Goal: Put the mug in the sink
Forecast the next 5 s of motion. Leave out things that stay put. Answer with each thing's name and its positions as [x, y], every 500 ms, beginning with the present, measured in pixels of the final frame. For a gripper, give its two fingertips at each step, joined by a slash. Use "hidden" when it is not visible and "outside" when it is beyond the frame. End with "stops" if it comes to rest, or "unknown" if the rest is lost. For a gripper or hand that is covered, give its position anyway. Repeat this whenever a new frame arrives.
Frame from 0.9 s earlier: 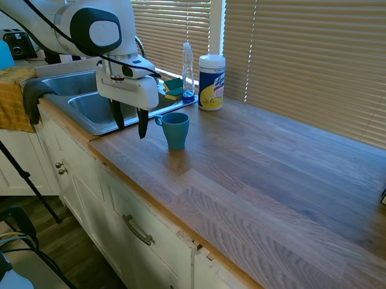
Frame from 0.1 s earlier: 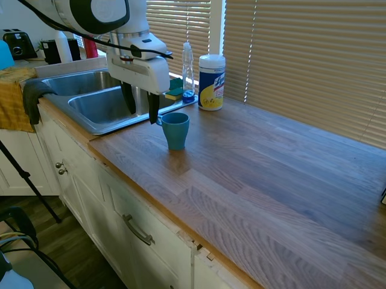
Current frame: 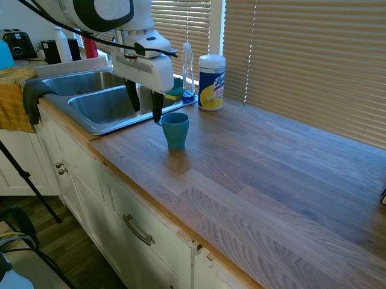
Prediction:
teal mug: [174, 131] [174, 131] [174, 131] [174, 131] [174, 131] [174, 128] [172, 121] [156, 103] [122, 72] [118, 72] [125, 88]
gripper: [159, 120]/[140, 111] [176, 114]/[160, 103] [187, 126]/[173, 114] [191, 141]/[178, 128] [190, 142]/[180, 131] [188, 139]/[182, 133] [185, 136]/[184, 135] [164, 102]/[163, 102] [133, 78]/[133, 78] [126, 74]/[126, 74] [132, 89]/[132, 89]

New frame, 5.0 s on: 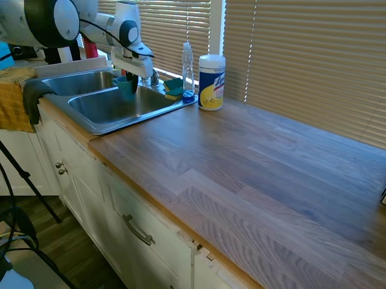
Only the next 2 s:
teal mug: [125, 88] [125, 101] [125, 115] [125, 119] [126, 123]
gripper: [132, 89]/[132, 89] [132, 102]/[132, 102] [133, 118]/[133, 118] [134, 122]/[134, 122] [136, 119]/[134, 117]

